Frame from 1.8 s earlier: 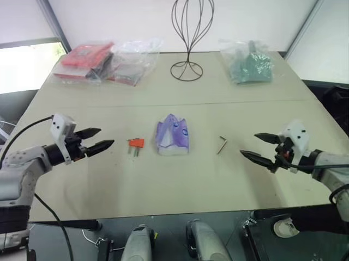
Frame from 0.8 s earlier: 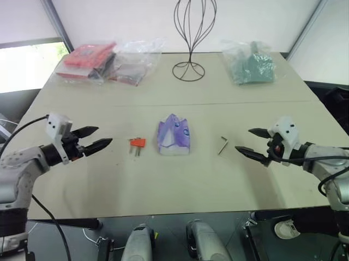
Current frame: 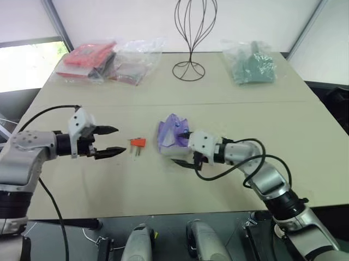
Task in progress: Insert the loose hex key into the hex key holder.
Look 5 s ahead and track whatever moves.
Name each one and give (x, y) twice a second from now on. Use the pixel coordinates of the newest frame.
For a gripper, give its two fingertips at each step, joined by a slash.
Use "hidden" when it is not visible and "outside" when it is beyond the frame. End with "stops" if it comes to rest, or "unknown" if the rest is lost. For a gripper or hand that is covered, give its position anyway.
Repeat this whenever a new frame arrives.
purple tissue pack: (173, 136) (172, 132) (218, 124) (265, 116) (274, 117) (274, 117) (272, 117) (269, 116) (268, 115) (266, 114) (265, 114)
orange hex key holder: (136, 145) (136, 145) (135, 145) (133, 145) (133, 145) (133, 145) (131, 146) (129, 147) (127, 148) (124, 149) (121, 151)
left gripper: (119, 130)/(127, 148) (123, 132)/(132, 150) (126, 132)/(135, 150) (129, 133)/(138, 150) (129, 132)/(139, 150) (111, 140)/(121, 157) (100, 146)/(111, 162) (98, 147)/(110, 164) (99, 147)/(112, 163) (101, 147)/(114, 163) (103, 147)/(116, 163)
right gripper: (177, 135)/(171, 159) (175, 137)/(173, 146) (220, 125)/(214, 132) (265, 113)/(255, 118) (286, 104)/(257, 113) (197, 119)/(182, 136) (146, 131)/(139, 152) (136, 136)/(130, 157) (134, 138)/(128, 157) (131, 141)/(126, 156) (129, 144)/(124, 155)

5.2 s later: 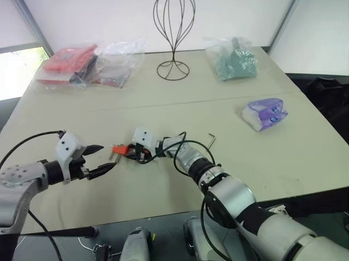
purple tissue pack: (264, 114) (267, 114) (266, 111) (266, 111) (266, 111) (266, 111) (266, 111) (266, 111) (266, 111) (267, 112) (272, 116)
orange hex key holder: (119, 152) (126, 129) (143, 107) (143, 108) (143, 108) (145, 108) (146, 107) (146, 108) (145, 111) (144, 112) (141, 110)
left gripper: (104, 147)/(117, 163) (104, 137)/(116, 152) (133, 107)/(137, 119) (143, 99)/(149, 109) (148, 106)/(153, 111) (150, 106)/(155, 111) (150, 106)/(156, 110) (151, 106)/(156, 111) (152, 108)/(156, 111) (152, 108)/(156, 111) (150, 107)/(154, 110)
right gripper: (128, 146)/(123, 155) (133, 122)/(132, 133) (151, 98)/(153, 110) (149, 99)/(152, 112) (150, 100)/(152, 113) (152, 100)/(154, 112) (153, 99)/(155, 112) (152, 100)/(154, 113) (151, 103)/(153, 114) (157, 105)/(156, 117) (186, 110)/(177, 128)

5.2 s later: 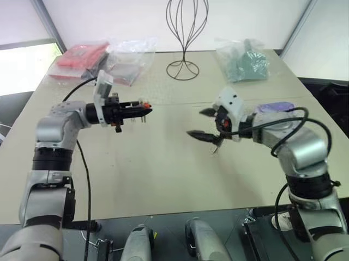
purple tissue pack: (274, 117) (274, 117) (274, 117) (266, 117) (274, 117) stops
orange hex key holder: (140, 110) (149, 114) (155, 120) (154, 121) (152, 112) (156, 105) (161, 99) (165, 96) (165, 96) (165, 95) (158, 100)
silver hex key: (218, 144) (218, 144) (218, 144) (216, 143) (192, 85) (181, 70) (175, 69) (171, 71) (172, 77) (172, 85) (165, 100)
left gripper: (149, 107)/(153, 110) (158, 110)/(162, 114) (164, 115)/(168, 119) (163, 117)/(166, 120) (161, 108)/(164, 111) (165, 101)/(168, 104) (171, 95)/(174, 98) (174, 92)/(178, 94) (174, 91)/(178, 94) (175, 91)/(178, 94) (167, 96)/(170, 98)
right gripper: (198, 112)/(186, 132) (206, 123)/(196, 140) (212, 123)/(206, 142) (210, 124)/(209, 138) (189, 69)/(187, 74) (179, 55)/(177, 57) (173, 54)/(171, 56) (170, 55)/(168, 57) (171, 59)/(168, 62) (174, 64)/(165, 70) (183, 69)/(167, 84)

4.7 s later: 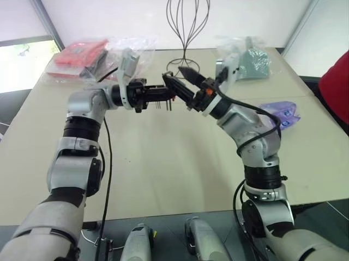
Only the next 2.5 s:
purple tissue pack: (276, 116) (276, 116) (278, 118) (273, 119) (267, 116) (267, 116)
orange hex key holder: (165, 95) (153, 104) (138, 126) (130, 135) (98, 138) (97, 139)
silver hex key: (172, 90) (161, 106) (145, 127) (136, 135) (103, 136) (102, 138)
left gripper: (175, 91)/(178, 94) (162, 99)/(165, 102) (144, 121)/(148, 122) (139, 130)/(146, 134) (100, 132)/(114, 142) (98, 131)/(112, 143)
right gripper: (178, 67)/(162, 76) (186, 70)/(170, 90) (174, 104)/(165, 132) (171, 109)/(163, 138) (178, 109)/(168, 136) (179, 110)/(169, 136)

